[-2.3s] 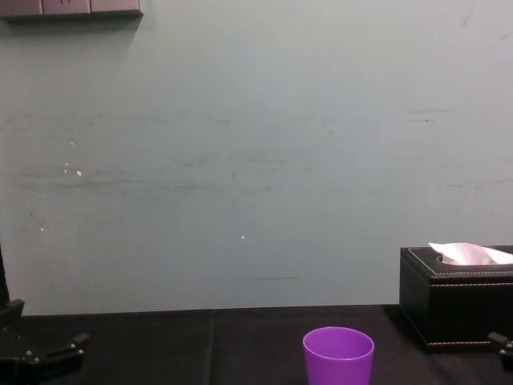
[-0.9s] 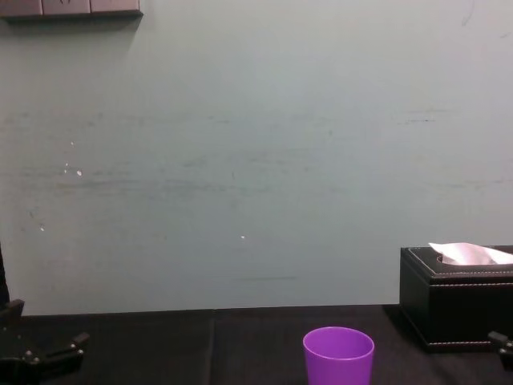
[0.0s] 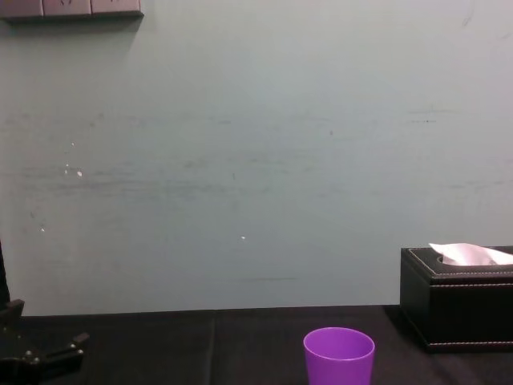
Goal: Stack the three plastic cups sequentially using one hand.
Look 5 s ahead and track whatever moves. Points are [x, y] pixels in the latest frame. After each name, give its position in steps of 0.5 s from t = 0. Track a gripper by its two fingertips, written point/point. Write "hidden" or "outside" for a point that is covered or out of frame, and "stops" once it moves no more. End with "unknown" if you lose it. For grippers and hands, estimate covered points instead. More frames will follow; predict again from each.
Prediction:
blue plastic cup: hidden hidden hidden hidden hidden hidden hidden hidden hidden [462, 383] [418, 305]

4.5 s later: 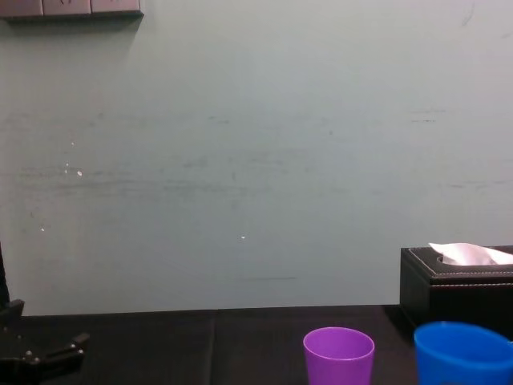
blue plastic cup: [462, 383] [418, 305] [379, 274] [350, 267] [340, 280] [339, 292] [338, 305] [339, 343] [340, 365] stops
right gripper: outside [390, 289]/[418, 269] [360, 272]/[387, 254] [331, 265]/[359, 247] [321, 279]/[348, 260] [320, 293]/[348, 272] [319, 307]/[347, 285] [317, 313]/[350, 288] [321, 302]/[357, 275] [357, 285]/[391, 259] [432, 328]/[472, 303]

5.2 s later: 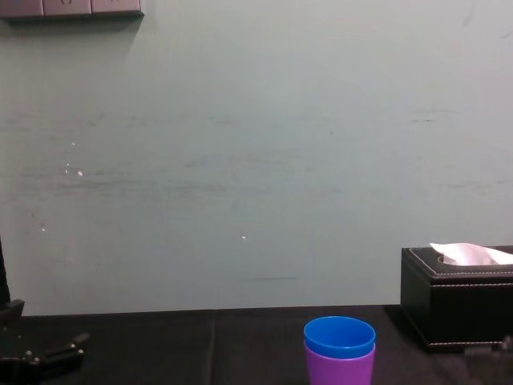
yellow-green plastic cup: hidden hidden hidden hidden hidden hidden hidden hidden hidden [332, 305] [338, 262]
right gripper: [468, 361]/[511, 337] outside outside outside outside outside outside outside outside [317, 311]/[341, 285] [323, 263]/[348, 245]

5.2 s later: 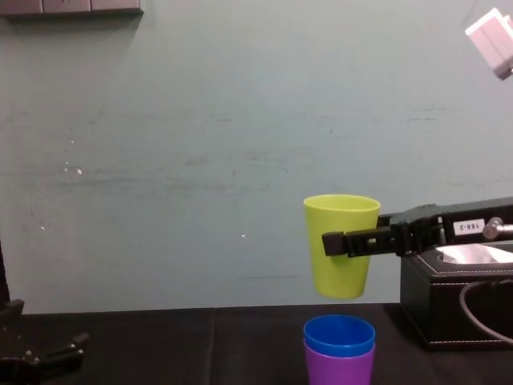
yellow-green plastic cup: [341, 245] [340, 265] [341, 279] [339, 294] [337, 309] [338, 330] [339, 355] stops
right gripper: [325, 244]/[350, 229] [324, 265]/[349, 248] [324, 280]/[349, 261] [323, 297]/[348, 276] [321, 314]/[345, 291] [319, 316]/[350, 290] [318, 310]/[351, 283] [357, 324]/[399, 299] [395, 338]/[447, 314] [434, 351]/[495, 330] [433, 350]/[495, 329]

